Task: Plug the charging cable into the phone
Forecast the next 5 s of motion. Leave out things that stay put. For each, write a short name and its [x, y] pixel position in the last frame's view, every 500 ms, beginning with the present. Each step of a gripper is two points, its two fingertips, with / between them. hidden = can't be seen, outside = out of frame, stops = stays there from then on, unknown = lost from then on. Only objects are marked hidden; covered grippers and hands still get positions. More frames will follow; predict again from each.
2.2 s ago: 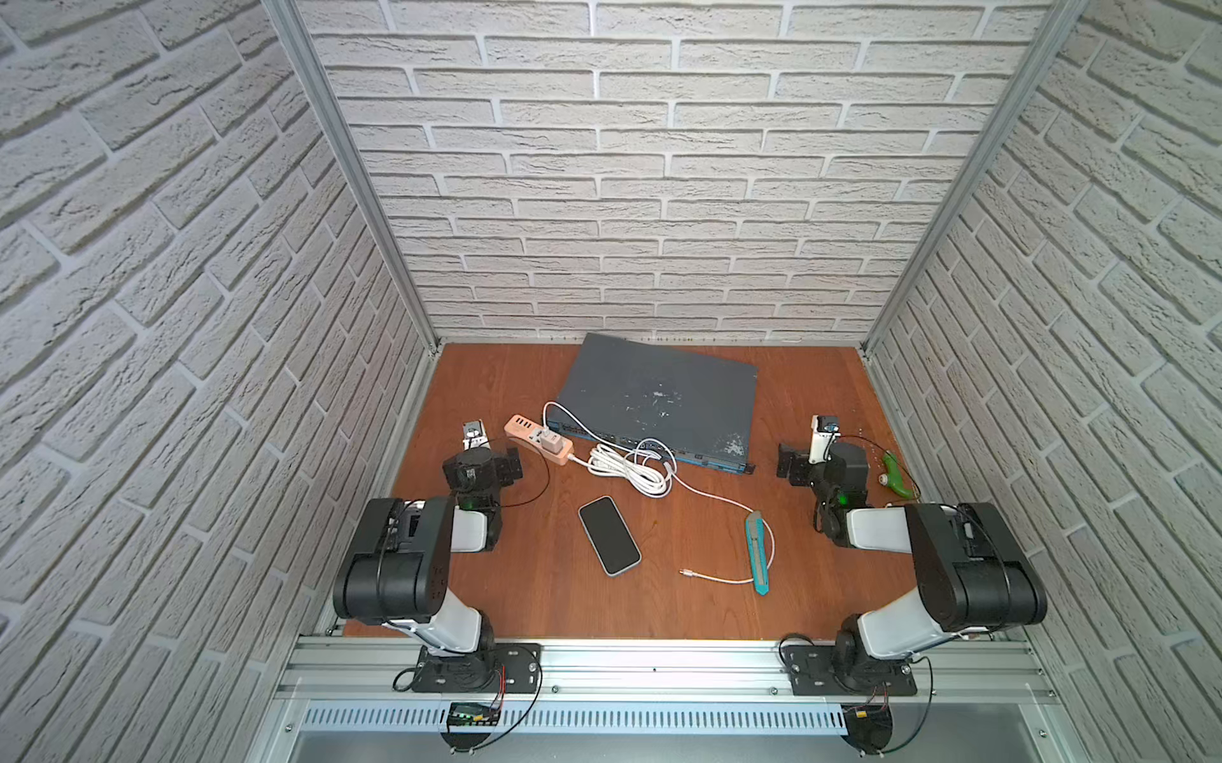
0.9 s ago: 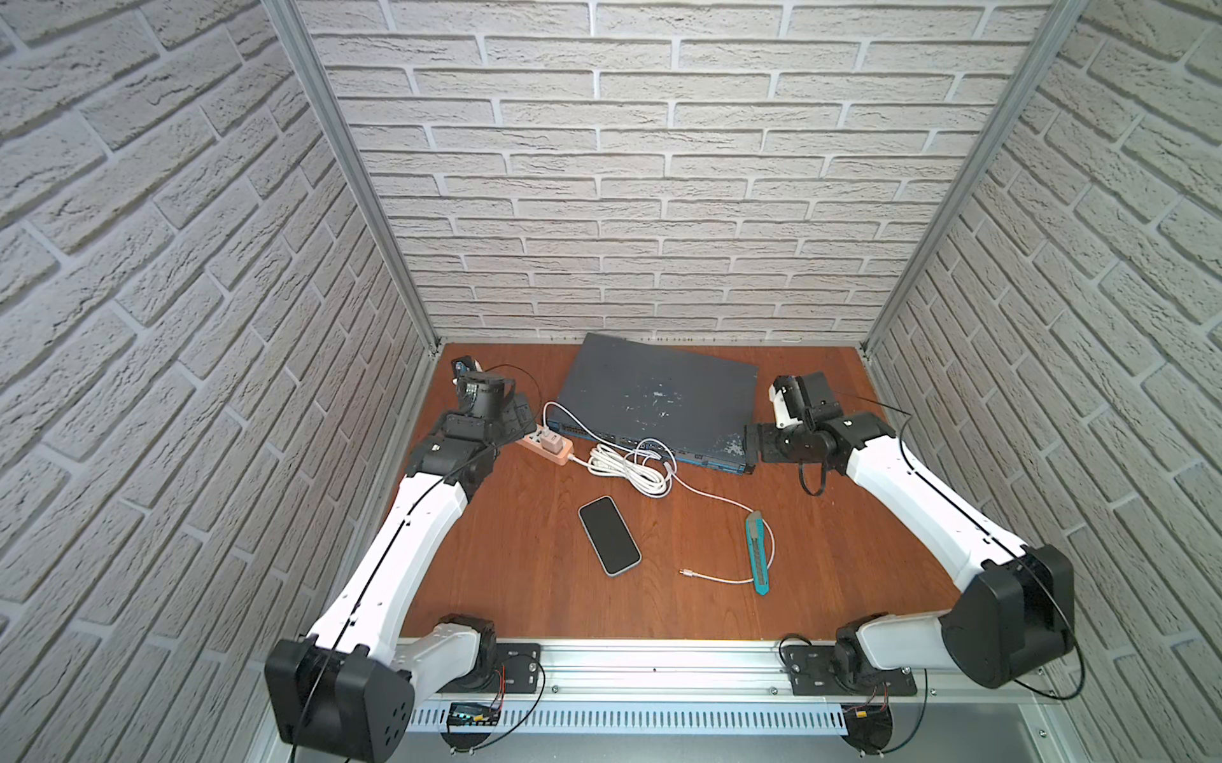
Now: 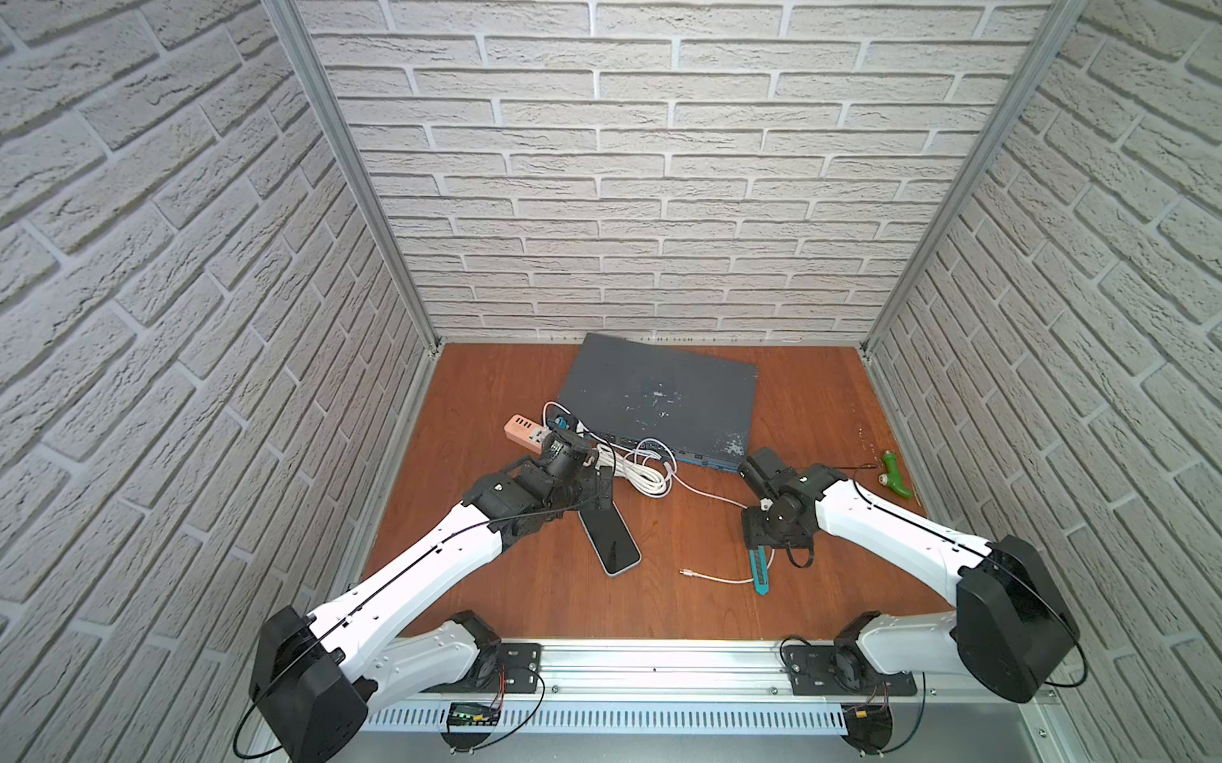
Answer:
teal utility knife: [758, 553] [753, 553] [750, 543] [765, 524] [788, 503] [812, 483] [821, 475] stops
right gripper: [748, 538]/[781, 538] [737, 534]/[764, 533] [735, 522]/[756, 520] [749, 499]/[774, 501] [773, 473]/[805, 482] [796, 447]/[835, 462] [781, 463]/[818, 480] [740, 507]/[768, 523] [699, 551]/[718, 567] [692, 568]/[706, 581] [693, 574]/[703, 584]

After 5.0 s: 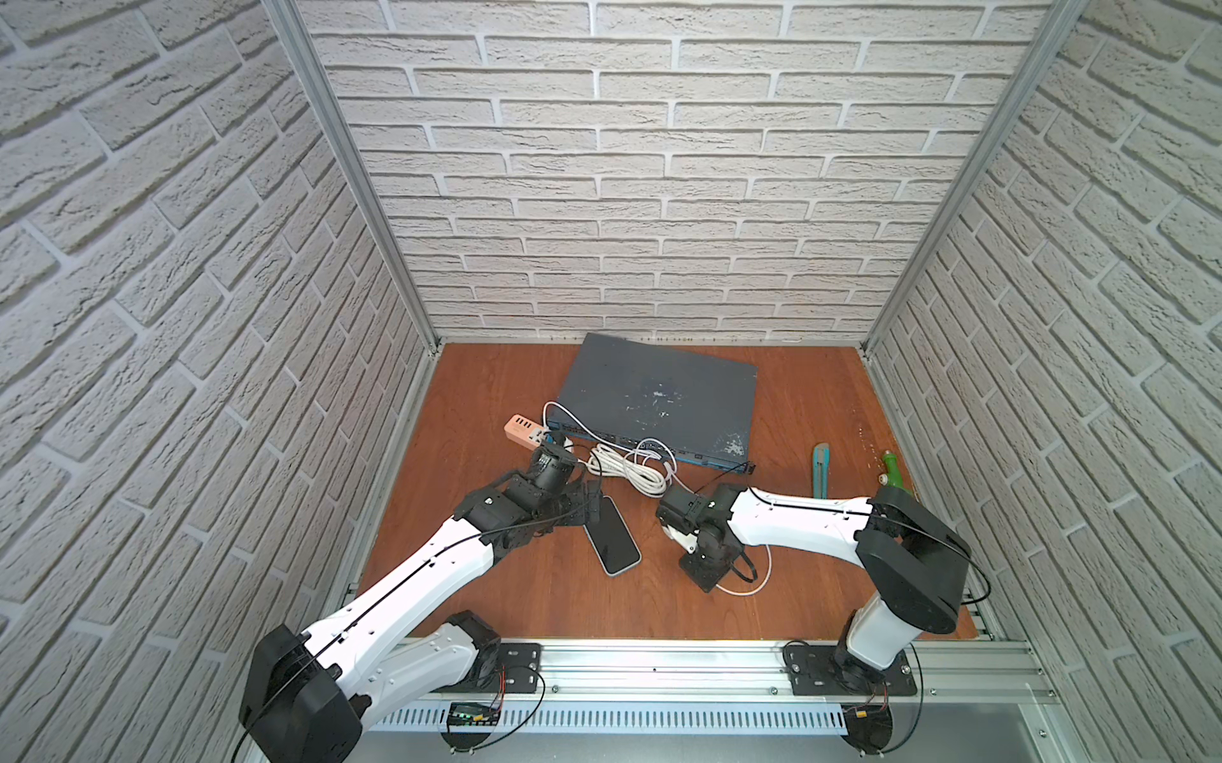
white charging cable: [695, 494] [687, 488] [679, 482] [676, 481] [676, 481] [676, 481] [674, 481] [672, 481] [673, 481] [677, 481] [684, 484]
left gripper: [582, 486]/[592, 523] [603, 480]/[610, 512] [624, 474]/[628, 502] [642, 473]/[644, 497] [650, 473]/[651, 495] [655, 473]/[655, 494] [651, 474]/[651, 495] [646, 475]/[646, 496] [641, 475]/[642, 497] [634, 479]/[629, 504] [626, 496]/[584, 523]
right gripper: [693, 574]/[703, 584] [684, 546]/[692, 554] [676, 517]/[682, 525] [672, 510]/[678, 517] [672, 509]/[678, 517] [672, 509]/[678, 517] [666, 503]/[673, 511] [661, 498]/[669, 505] [668, 499]/[675, 507] [682, 503]/[690, 510] [704, 511]/[713, 514]

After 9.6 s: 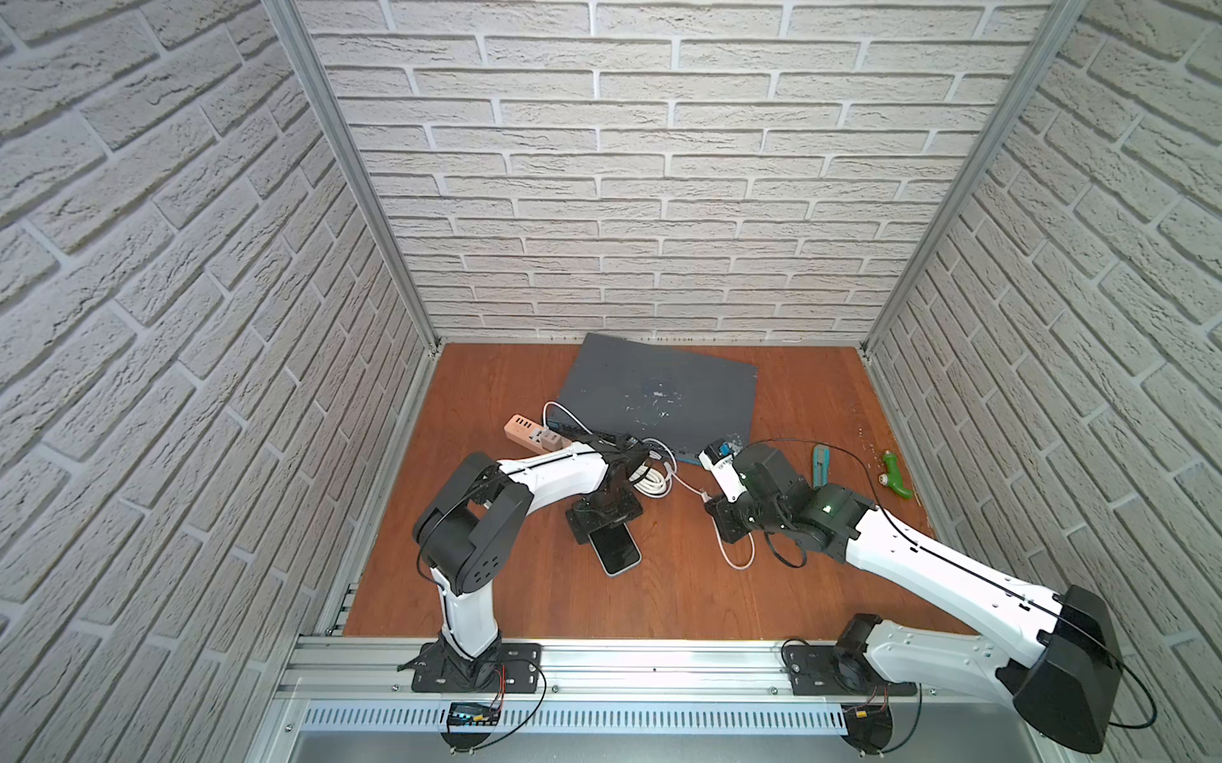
black smartphone: [609, 536] [609, 536] [609, 536] [609, 534] [611, 526] [616, 515] stops
left gripper: [630, 513]/[580, 536] [629, 514]/[582, 535] [627, 514]/[583, 535] [626, 513]/[584, 533] [626, 505]/[584, 525] [631, 496]/[590, 517] [626, 494]/[588, 518] [622, 492]/[586, 519] stops
right gripper: [710, 517]/[720, 519] [710, 516]/[719, 518] [709, 516]/[718, 517] [708, 515]/[718, 517] [708, 515]/[718, 517] [708, 516]/[717, 518] [704, 522]/[713, 522] [699, 529]/[709, 527] [691, 542]/[700, 539] [680, 557]/[689, 553] [653, 567]/[661, 559]

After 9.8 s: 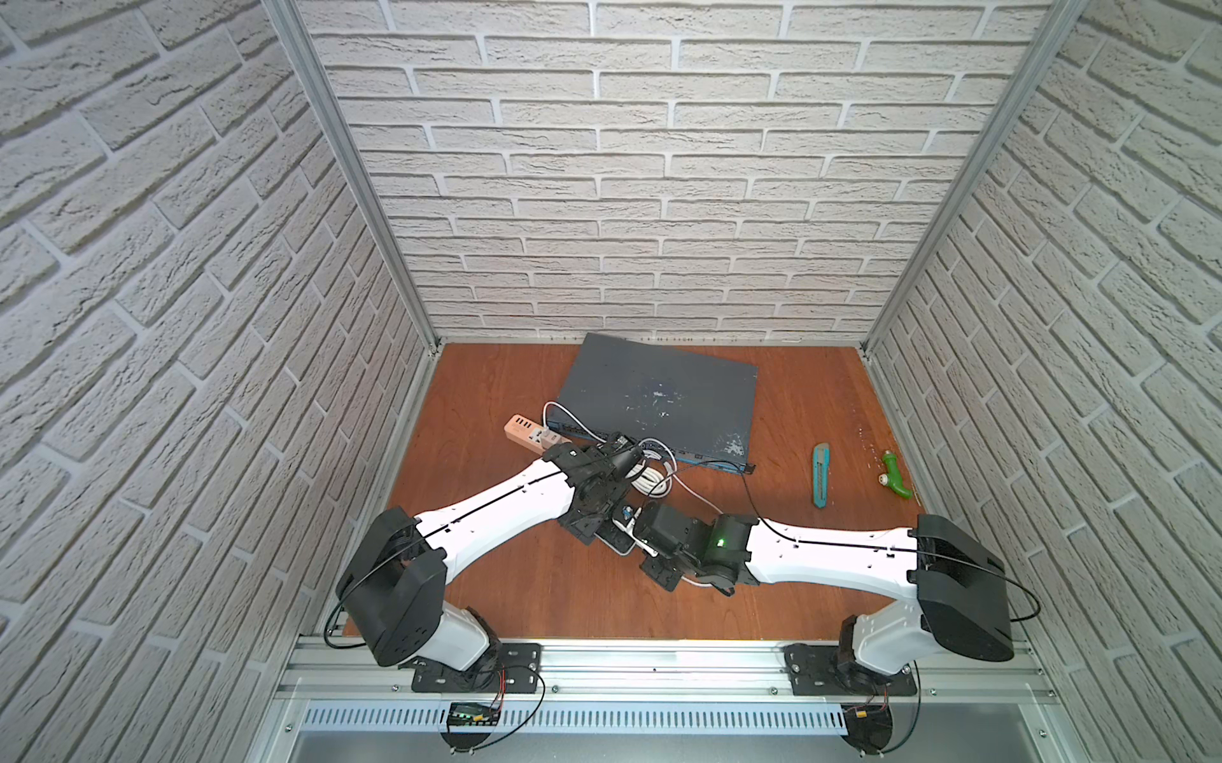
black smartphone: [609, 525] [607, 526] [605, 526] [605, 526] [603, 526] [601, 527] [603, 516] [600, 513] [591, 520] [580, 525] [571, 528]
left gripper: [615, 505]/[586, 536] [613, 507]/[585, 538] [611, 507]/[584, 540] [611, 507]/[584, 540] [608, 508]/[582, 540] [605, 509]/[578, 542] [608, 496]/[577, 526] [607, 491]/[573, 518] [600, 496]/[564, 523] [591, 499]/[553, 527] [584, 502]/[544, 530]
right gripper: [642, 563]/[649, 555] [638, 562]/[646, 554] [635, 560]/[643, 552] [630, 559]/[640, 549] [631, 561]/[644, 546] [652, 561]/[661, 537] [688, 547]/[674, 518] stops

